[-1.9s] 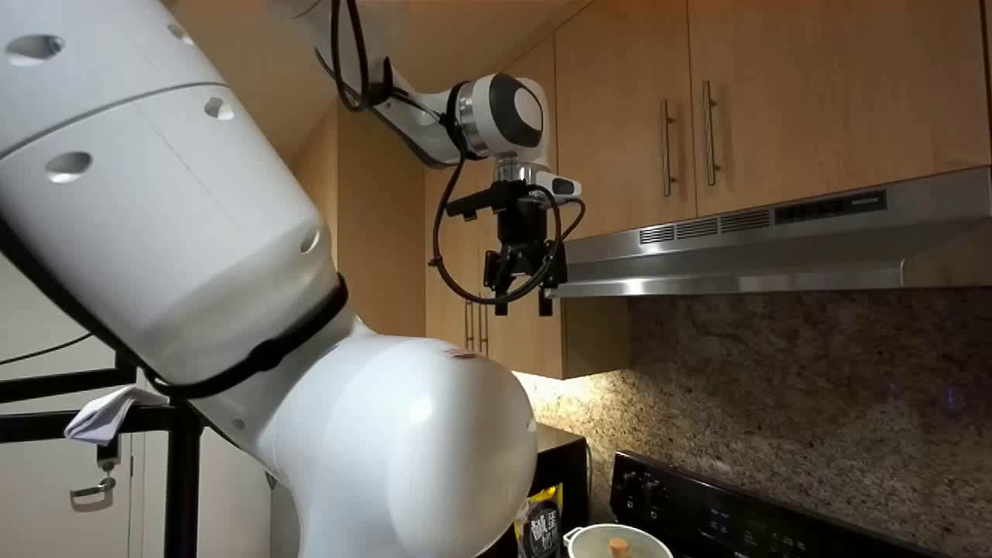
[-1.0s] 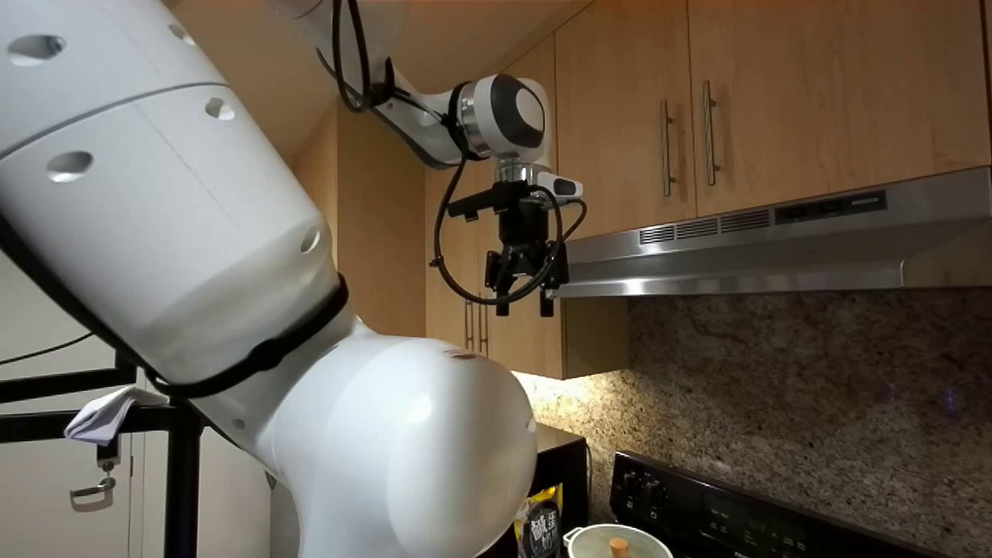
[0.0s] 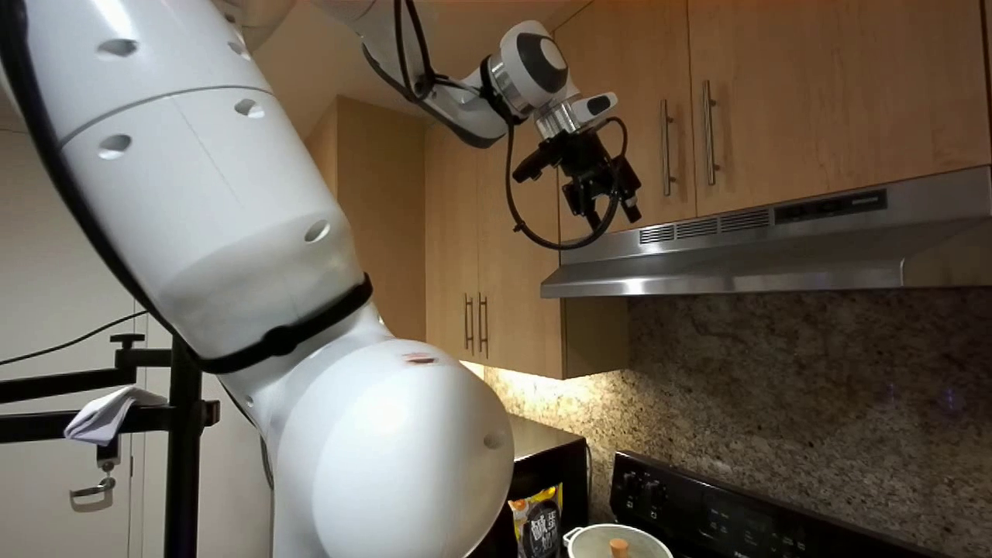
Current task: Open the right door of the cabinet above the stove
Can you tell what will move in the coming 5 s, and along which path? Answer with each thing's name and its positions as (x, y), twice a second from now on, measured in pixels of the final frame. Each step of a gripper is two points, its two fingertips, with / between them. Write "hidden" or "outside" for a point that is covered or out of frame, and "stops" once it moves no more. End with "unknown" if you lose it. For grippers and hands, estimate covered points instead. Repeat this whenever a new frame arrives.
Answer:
gripper: (635, 221)/(603, 232) (637, 222)/(604, 232) (681, 190)/(651, 208) (718, 135)/(685, 161) (731, 125)/(695, 151) (751, 114)/(719, 146) (754, 97)/(728, 134) (753, 109)/(727, 141) (748, 113)/(725, 139) (737, 105)/(715, 132) (731, 94)/(708, 123)

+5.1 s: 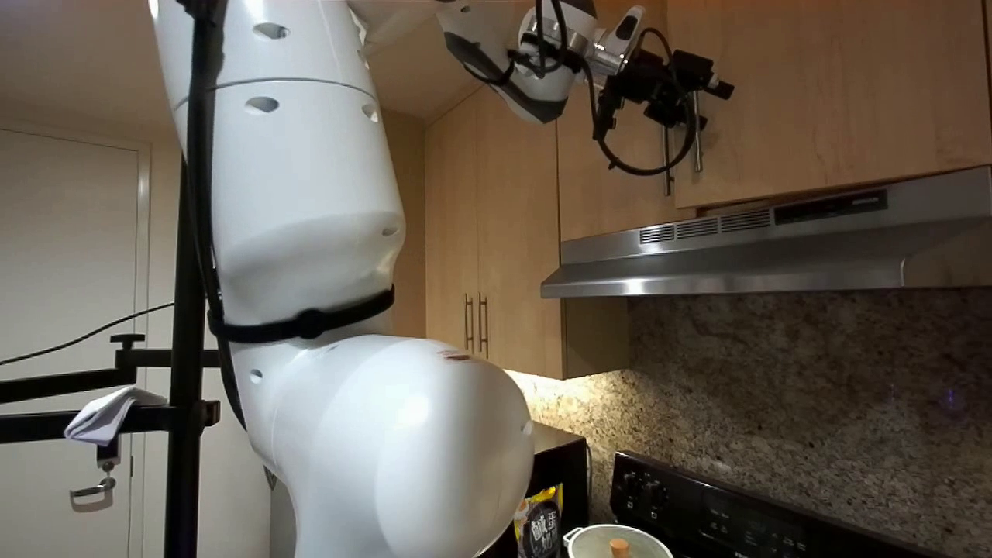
gripper: (731, 93)/(708, 122) (732, 91)/(706, 119) (729, 87)/(702, 115) (729, 74)/(696, 107) (747, 44)/(705, 88) (736, 57)/(692, 100) (718, 89)/(676, 124) (730, 105)/(691, 136) (725, 114)/(690, 143) (748, 107)/(715, 141) (759, 115)/(727, 148)

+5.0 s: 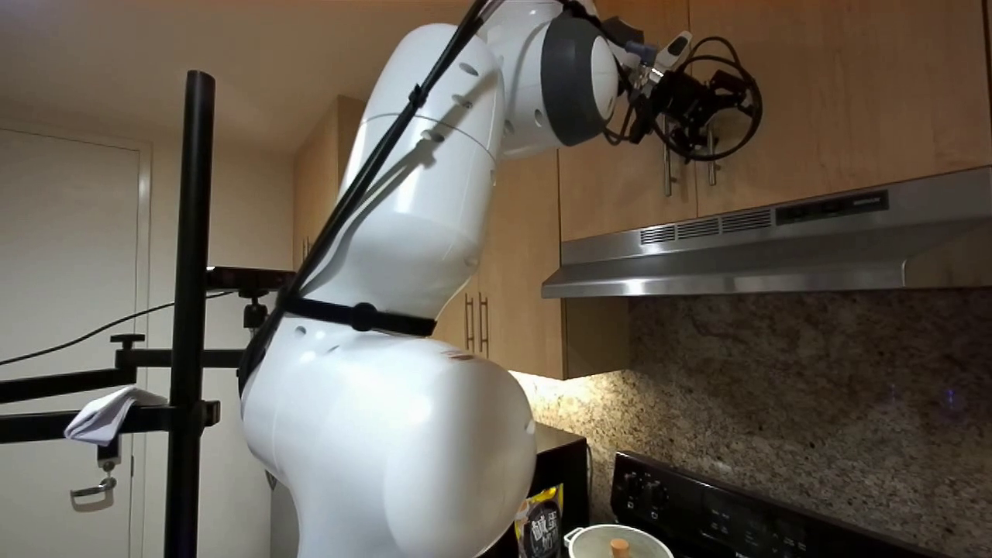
gripper: (759, 115)/(727, 148) (758, 112)/(727, 145) (752, 107)/(724, 135) (744, 102)/(722, 125) (735, 95)/(716, 115) (727, 82)/(709, 105) (729, 78)/(705, 99) (735, 59)/(705, 87) (750, 41)/(710, 76) (771, 22)/(718, 62) (795, 2)/(730, 47)

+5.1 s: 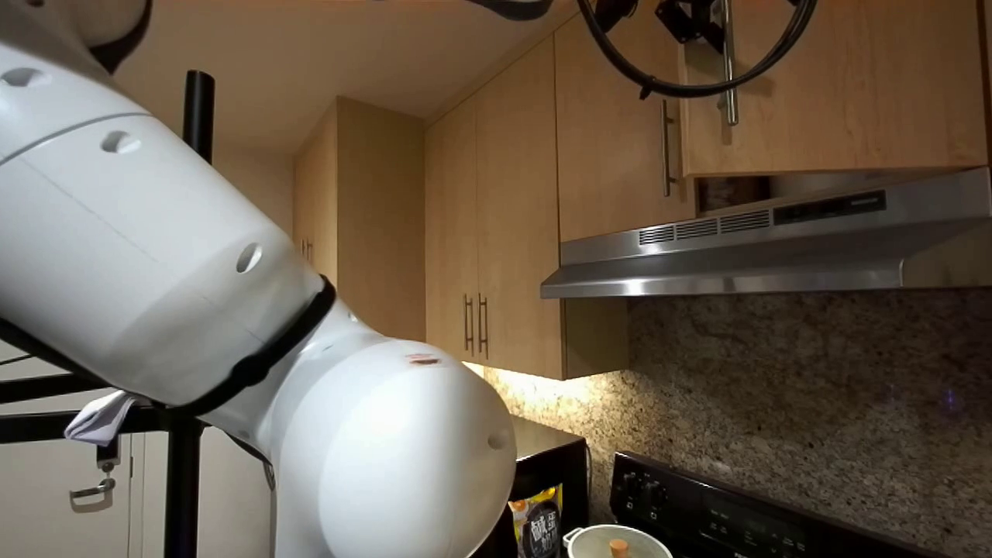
wooden cabinet door with metal handle: (832, 71) (838, 68) (856, 64) (874, 60) (871, 60) (871, 60) (871, 60) (871, 60) (871, 60) (872, 60) (885, 59)
gripper: outside/(732, 45) outside/(746, 32) outside/(773, 3) outside outside outside outside/(595, 6) (683, 66)/(623, 109) (737, 80)/(676, 123) (776, 38)/(720, 95) (799, 13)/(752, 76)

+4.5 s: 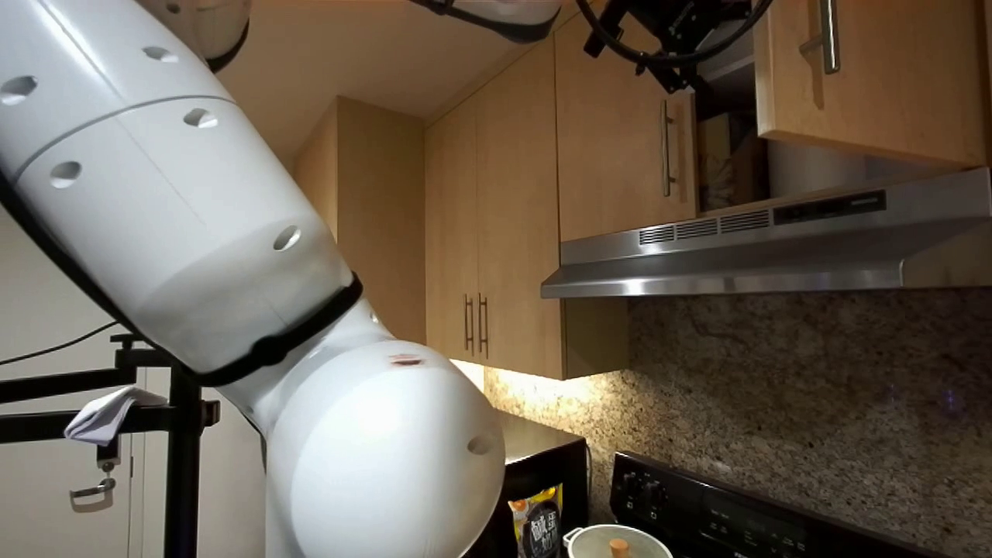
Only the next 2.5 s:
wooden cabinet door with metal handle: (871, 60) (884, 59) (896, 57) (909, 56) stops
gripper: (775, 41)/(718, 97) (797, 14)/(750, 77) outside/(774, 61) outside/(771, 38) outside/(752, 18) (660, 16)/(612, 66)

